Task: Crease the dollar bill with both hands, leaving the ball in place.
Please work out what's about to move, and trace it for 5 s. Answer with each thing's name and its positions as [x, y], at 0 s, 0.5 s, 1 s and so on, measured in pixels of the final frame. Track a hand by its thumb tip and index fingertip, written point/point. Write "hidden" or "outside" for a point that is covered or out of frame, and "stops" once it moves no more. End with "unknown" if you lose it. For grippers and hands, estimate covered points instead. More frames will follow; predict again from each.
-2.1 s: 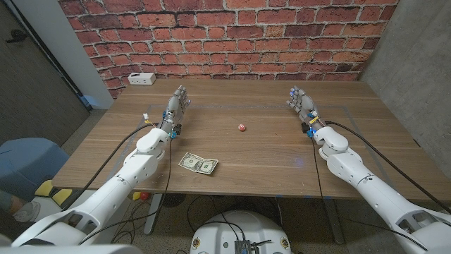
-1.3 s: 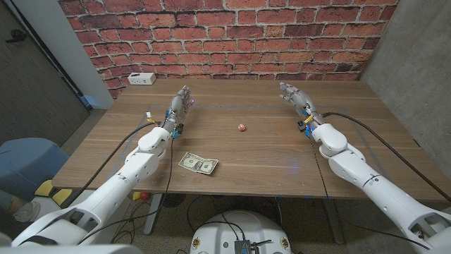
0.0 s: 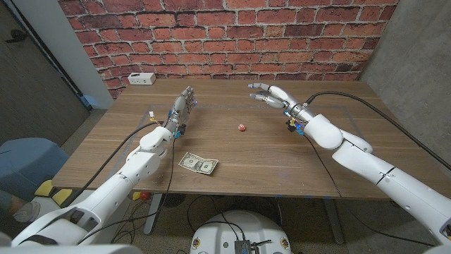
left robot hand: [197, 104]/[190, 87] [197, 104]/[190, 88] [197, 104]/[190, 89] [197, 105]/[190, 90] [198, 106]/[191, 91] [199, 107]/[194, 93] [199, 110]/[198, 97] [195, 114]/[197, 104] [192, 119]/[195, 111] [190, 124]/[192, 116] [186, 133]/[189, 123]
right robot hand: [250, 95]/[249, 86] [240, 104]/[237, 91] [230, 113]/[226, 101] [221, 128]/[216, 116] [215, 139]/[210, 129] [215, 149]/[209, 141] [215, 157]/[206, 152] [214, 164]/[203, 160] [213, 169]/[201, 166] [213, 172]/[203, 169] [215, 174]/[206, 171]

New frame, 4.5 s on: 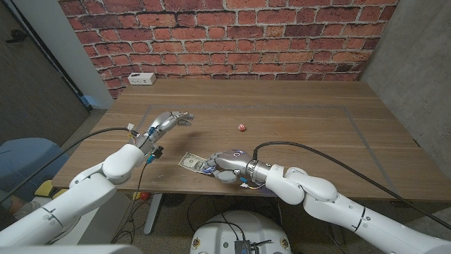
dollar bill: [198, 164] [198, 163] [197, 163] [198, 162] [199, 162] [201, 163] [204, 164] [206, 165] [210, 164] [215, 159] [219, 156]
left robot hand: [190, 124]/[192, 116] [186, 133]/[189, 123] [183, 143]/[186, 130] [183, 149]/[188, 135] [183, 156]/[191, 140] [190, 157]/[195, 137] [198, 159]/[200, 134] [204, 161]/[205, 132] [206, 162]/[208, 134] [204, 160]/[206, 135] [206, 156]/[209, 137]
right robot hand: [213, 172]/[203, 169] [215, 174]/[206, 171] [216, 175]/[209, 173] [216, 175]/[209, 173] [216, 174]/[209, 172] [216, 174]/[209, 172] [217, 174]/[210, 172] [218, 174]/[210, 171] [221, 172]/[215, 169] [227, 170]/[221, 166] [229, 169]/[222, 166]

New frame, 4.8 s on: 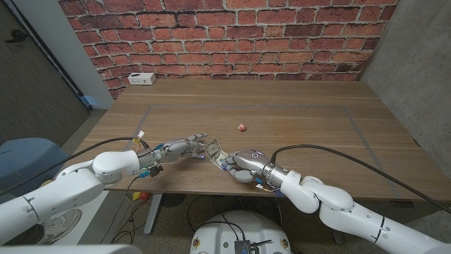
dollar bill: [218, 155] [220, 156] [221, 157] [223, 158] [230, 156] [234, 155] stops
left robot hand: [204, 157]/[206, 135] [209, 156]/[212, 141] [215, 156]/[218, 147] [220, 155]/[224, 152] [224, 156]/[228, 153] [226, 156]/[231, 153] [228, 156]/[232, 152] [229, 156]/[233, 152] [228, 156]/[234, 153] [225, 159]/[232, 155] [225, 152]/[230, 150]
right robot hand: [229, 169]/[223, 166] [229, 169]/[222, 166] [229, 169]/[222, 166] [230, 168]/[222, 164] [236, 163]/[228, 156] [242, 156]/[233, 147] [240, 155]/[232, 150] [236, 161]/[229, 156] stops

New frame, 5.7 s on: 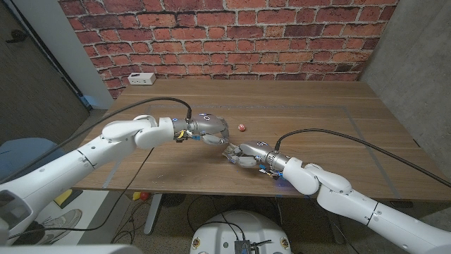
left robot hand: [224, 143]/[228, 143] [228, 147]/[230, 146] [229, 149]/[231, 147] [230, 150]/[232, 147] [231, 150]/[233, 147] [232, 150]/[233, 145] [232, 150]/[232, 146] [231, 151]/[232, 147] [231, 151]/[233, 147] [232, 147]/[235, 145] [234, 129]/[242, 131]

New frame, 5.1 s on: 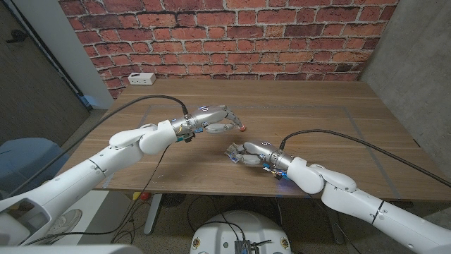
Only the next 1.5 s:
left robot hand: [235, 126]/[243, 128] [229, 118]/[237, 115] [219, 103]/[225, 93] [206, 90]/[209, 78]
right robot hand: [237, 157]/[232, 154] [236, 142]/[229, 138] [241, 122]/[236, 116] [254, 107]/[249, 99]

